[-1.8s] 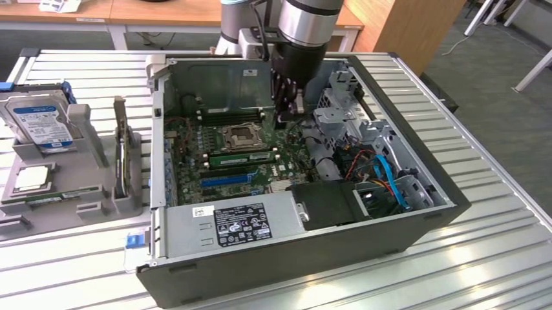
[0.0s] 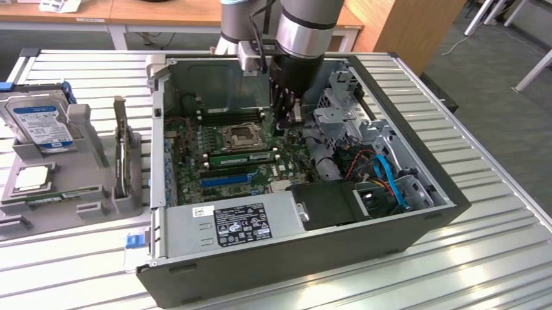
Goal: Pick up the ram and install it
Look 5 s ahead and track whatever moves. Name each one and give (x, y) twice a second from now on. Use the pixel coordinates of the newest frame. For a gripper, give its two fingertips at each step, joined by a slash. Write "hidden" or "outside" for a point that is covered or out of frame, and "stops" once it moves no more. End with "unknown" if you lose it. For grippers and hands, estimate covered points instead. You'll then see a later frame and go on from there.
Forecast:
gripper: (276, 136)/(276, 136) (275, 137)/(275, 137) (275, 139)/(275, 139) (275, 140)/(275, 141) (274, 142)/(274, 142) (274, 142)/(274, 142) (274, 143)/(274, 143) (274, 144)/(274, 145) (274, 146)/(274, 146) stops

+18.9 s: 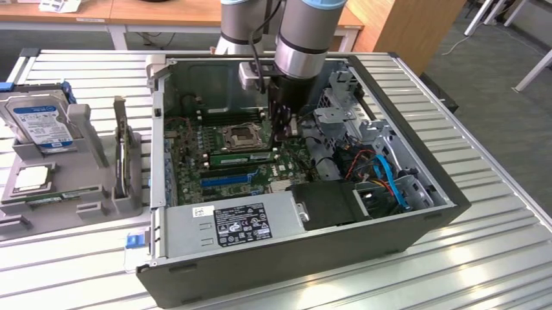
gripper: (274, 146)/(274, 146) (274, 146)/(274, 146) (274, 146)/(274, 146) (271, 146)/(271, 146) (267, 146)/(267, 146) (262, 147)/(262, 147) (258, 147)/(258, 147) (254, 147)/(254, 147) (249, 147)/(249, 147) (244, 148)/(244, 148) (238, 148)/(238, 148)

